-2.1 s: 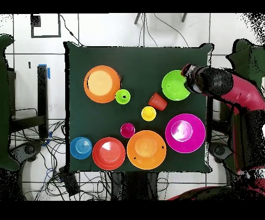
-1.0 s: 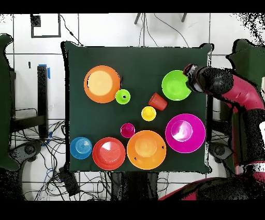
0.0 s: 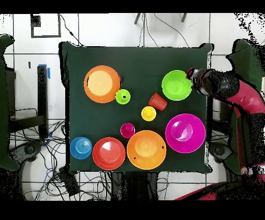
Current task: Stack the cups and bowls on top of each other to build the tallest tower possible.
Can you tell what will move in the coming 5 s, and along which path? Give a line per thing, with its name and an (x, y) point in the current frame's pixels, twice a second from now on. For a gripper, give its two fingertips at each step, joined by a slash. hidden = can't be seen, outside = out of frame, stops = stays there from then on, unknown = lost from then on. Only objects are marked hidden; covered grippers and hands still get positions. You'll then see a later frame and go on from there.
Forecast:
gripper: (189, 72)/(195, 75) (183, 72)/(190, 74) (177, 72)/(184, 75) (176, 74)/(182, 77) (175, 76)/(181, 78) (180, 73)/(187, 75) (192, 69)/(200, 71) (194, 69)/(203, 70) (192, 73)/(200, 75) (186, 77)/(193, 79) (185, 77)/(191, 79)

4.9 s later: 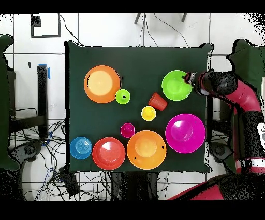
green bowl: (177, 85) (177, 85) (177, 85) (177, 85) (177, 85) (177, 85) (177, 85) (176, 84) (176, 75) (175, 74) (172, 74)
gripper: (185, 77)/(191, 79) (184, 76)/(191, 78) (184, 77)/(190, 79) (182, 78)/(189, 80) (183, 78)/(190, 81) (183, 79)/(190, 81) (180, 81)/(186, 83) (181, 81)/(187, 83) (184, 78)/(184, 78) stops

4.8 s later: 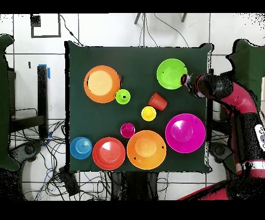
gripper: (184, 78)/(184, 78) (186, 80)/(186, 80) (187, 81)/(187, 81) (188, 81)/(188, 81) (188, 77)/(188, 77) (183, 74)/(191, 75) (180, 72)/(188, 74) (177, 73)/(184, 74) (172, 76)/(179, 77) (168, 79)/(175, 80) (167, 79)/(174, 81)

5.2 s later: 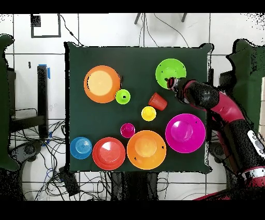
gripper: (168, 79)/(175, 80) (176, 75)/(182, 78) (177, 76)/(182, 81) (175, 84)/(179, 90) (177, 89)/(181, 95) (177, 90)/(180, 96) (178, 89)/(181, 95) (178, 89)/(181, 95) (178, 88)/(181, 95) (180, 87)/(182, 93) (180, 87)/(182, 93)

